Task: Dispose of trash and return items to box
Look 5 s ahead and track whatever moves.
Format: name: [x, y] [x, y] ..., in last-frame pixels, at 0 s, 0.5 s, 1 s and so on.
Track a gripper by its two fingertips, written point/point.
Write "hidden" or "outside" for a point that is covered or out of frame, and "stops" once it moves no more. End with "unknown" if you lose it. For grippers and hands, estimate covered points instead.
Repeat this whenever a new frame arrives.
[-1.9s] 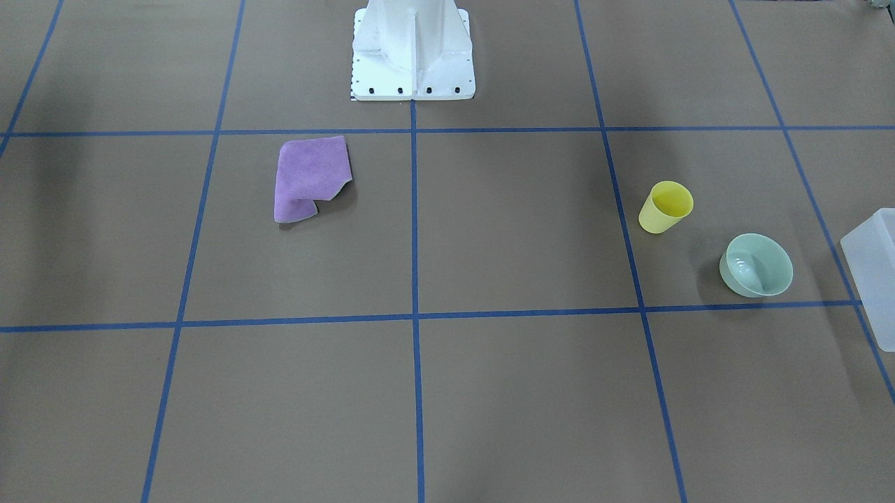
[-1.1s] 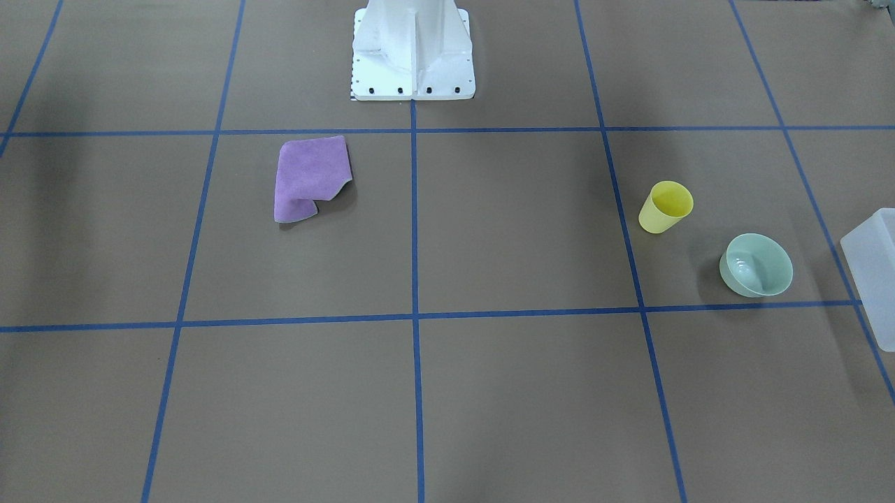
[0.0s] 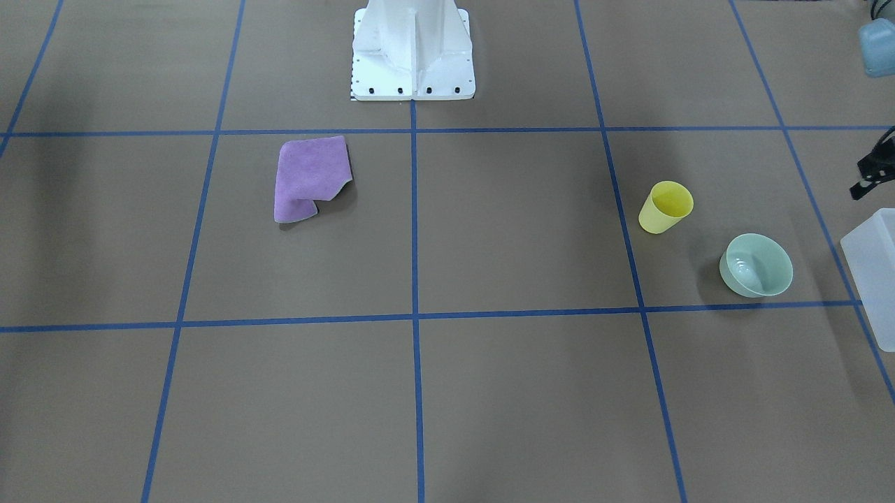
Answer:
purple cloth: [310, 176] [310, 176] [310, 176] [310, 176] [310, 176] [310, 176] [300, 179] [288, 182] hidden hidden hidden
robot's left gripper: [875, 208]/[820, 197] [828, 198]/[776, 189] [821, 196]/[770, 186] [825, 193]/[773, 184] [833, 175]/[780, 165] [840, 172]/[786, 164] stops
robot's right gripper: outside outside [39, 182]/outside [205, 163]/[153, 168] [289, 162]/[244, 166] [318, 176]/[275, 179] [313, 180]/[294, 182] [295, 176]/[294, 176] [205, 151]/[204, 151] [25, 133]/[24, 133] outside

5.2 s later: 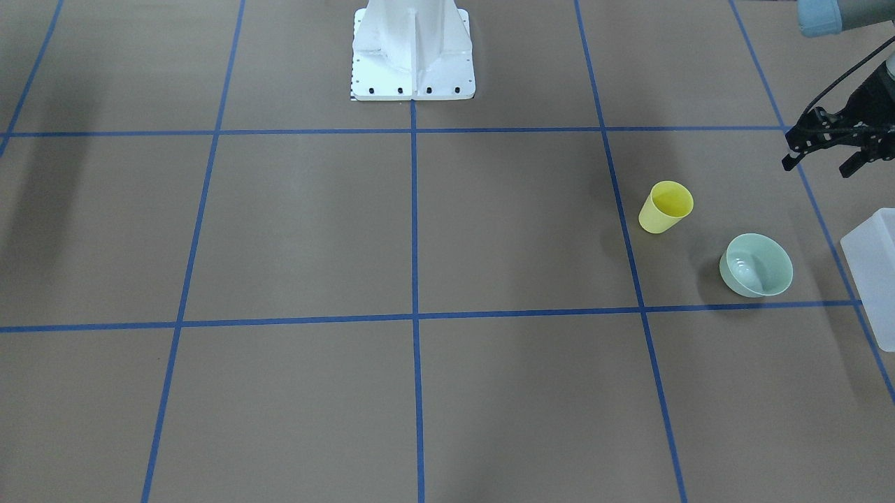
yellow cup: [666, 207] [666, 207] [666, 207] [666, 207] [666, 207] [666, 207] [678, 206] [728, 204] [778, 201] [849, 219] hidden
robot's left gripper: [840, 174]/[786, 167] [839, 177]/[786, 170] [838, 177]/[785, 171] [788, 197]/[739, 195] [722, 205]/[680, 203] [707, 207]/[673, 205] [691, 208]/[683, 208] [703, 185]/[702, 185] [806, 201]/[805, 200] outside outside

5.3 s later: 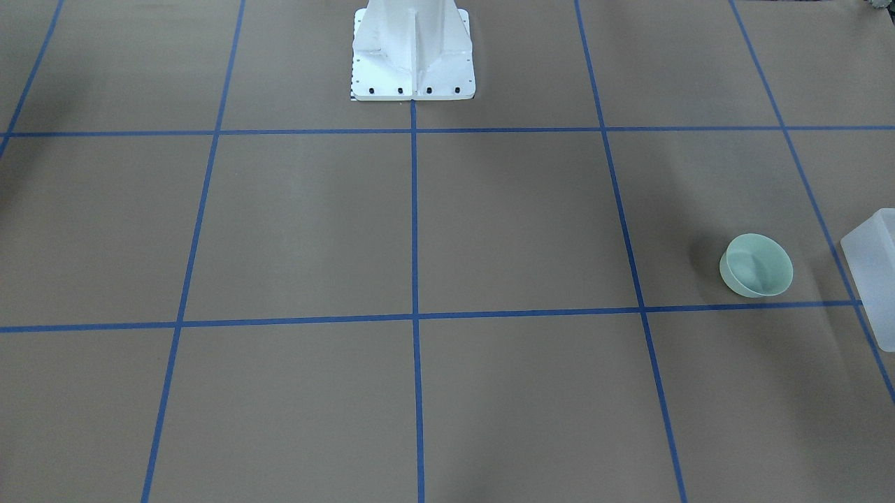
pale green bowl: [757, 265] [757, 265] [757, 265] [757, 265] [757, 265] [757, 265] [757, 265] [757, 265] [765, 263] [772, 260] [839, 257]
robot's left gripper: outside outside outside outside outside [880, 233]/[842, 233] [814, 254]/[779, 254] [806, 268]/[776, 269] [786, 268]/[786, 268] [813, 258]/[813, 258] outside

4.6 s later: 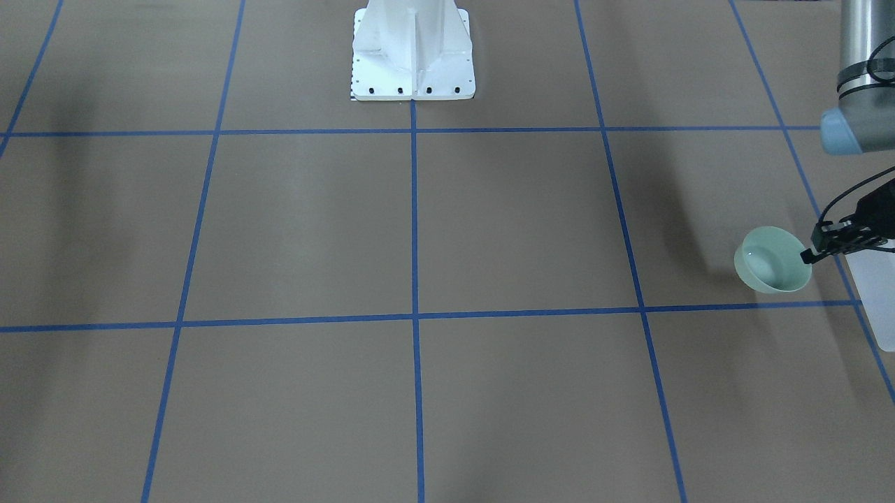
pale green bowl: [773, 260] [856, 256] hidden hidden hidden hidden hidden hidden hidden hidden hidden
robot's left gripper: [826, 257]/[825, 257] outside outside outside outside outside outside outside outside outside/[854, 152] outside/[849, 138]

